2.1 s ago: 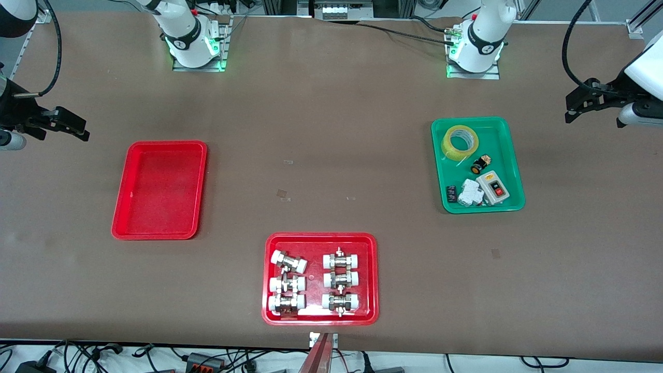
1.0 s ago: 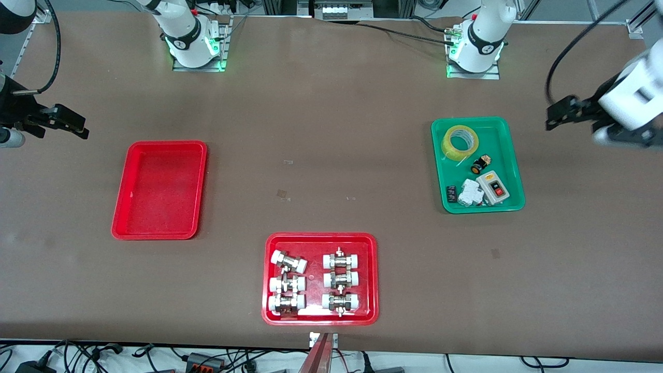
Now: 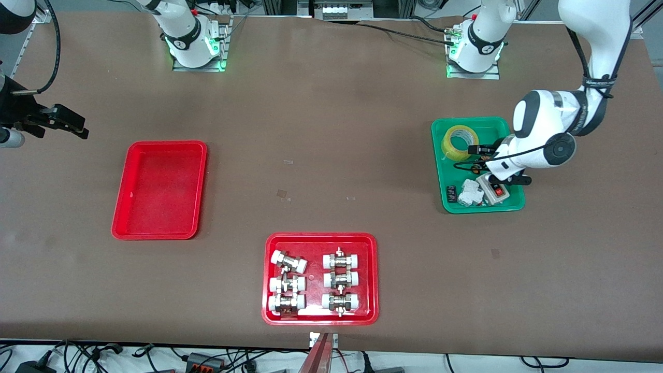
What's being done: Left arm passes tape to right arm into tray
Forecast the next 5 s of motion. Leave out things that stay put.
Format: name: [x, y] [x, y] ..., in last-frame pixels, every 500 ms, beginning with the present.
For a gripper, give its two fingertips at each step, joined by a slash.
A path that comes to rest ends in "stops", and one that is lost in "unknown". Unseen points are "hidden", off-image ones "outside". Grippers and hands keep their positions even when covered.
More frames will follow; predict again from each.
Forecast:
yellow tape roll: [460, 142] [460, 142] [460, 142] [459, 141] [462, 143] [418, 110] [353, 80] [326, 85] [329, 90] stops
robot's left gripper: [471, 151]/[497, 152] [463, 141]/[488, 141] [466, 140]/[479, 141] [469, 140]/[475, 141] [475, 143]/[481, 144] [435, 110]/[441, 112] [360, 82]/[367, 83] [342, 85]/[349, 86] [345, 88]/[352, 89] stops
robot's right gripper: [44, 134]/[85, 136] [44, 134]/[85, 136] [46, 133]/[86, 134] [48, 132]/[87, 133] [62, 135]/[100, 135] [129, 152]/[157, 149] [192, 151]/[213, 143] [222, 139]/[242, 126] [264, 116]/[289, 102] [290, 100]/[318, 87] [307, 95]/[337, 82]

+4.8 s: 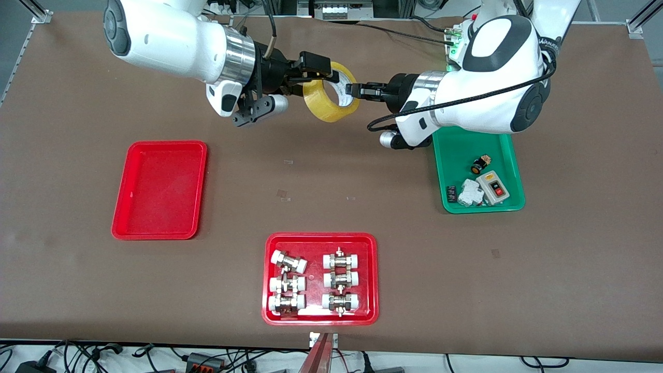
yellow tape roll: [330, 91] [330, 91] [330, 91] [330, 91] [330, 91] [330, 92] [330, 94] [286, 145] [214, 179] [162, 189] [156, 187]
robot's left gripper: [346, 89]/[353, 90] [346, 89]/[353, 90] [346, 89]/[353, 90] [346, 89]/[353, 90] [346, 89]/[353, 90] [346, 89]/[353, 90] [359, 92]/[381, 93] [444, 105]/[475, 108] [523, 111]/[560, 117] [586, 126]/[628, 135] [577, 118]/[622, 128]
robot's right gripper: [307, 92]/[336, 79] [306, 98]/[336, 87] [303, 97]/[332, 86] [303, 96]/[331, 85] [311, 95]/[329, 88] [313, 94]/[329, 87] [312, 95]/[328, 88] [280, 136]/[294, 135] [187, 188]/[195, 194] [145, 185]/[150, 188] [148, 184]/[152, 185]

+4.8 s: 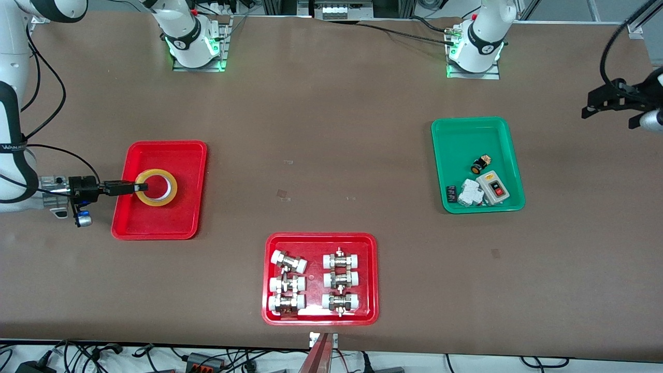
robot's left gripper: [583, 115]/[626, 124] [579, 132]/[625, 140] [580, 125]/[624, 127] stops
robot's right gripper: [144, 184]/[148, 186] [156, 185]/[158, 185] [154, 186]/[157, 186] [143, 192]/[155, 188] [141, 191]/[156, 186] [117, 197]/[142, 191] [65, 188]/[103, 186] [34, 183]/[76, 182] [32, 186]/[74, 186] [41, 156]/[82, 157] [48, 146]/[88, 147]

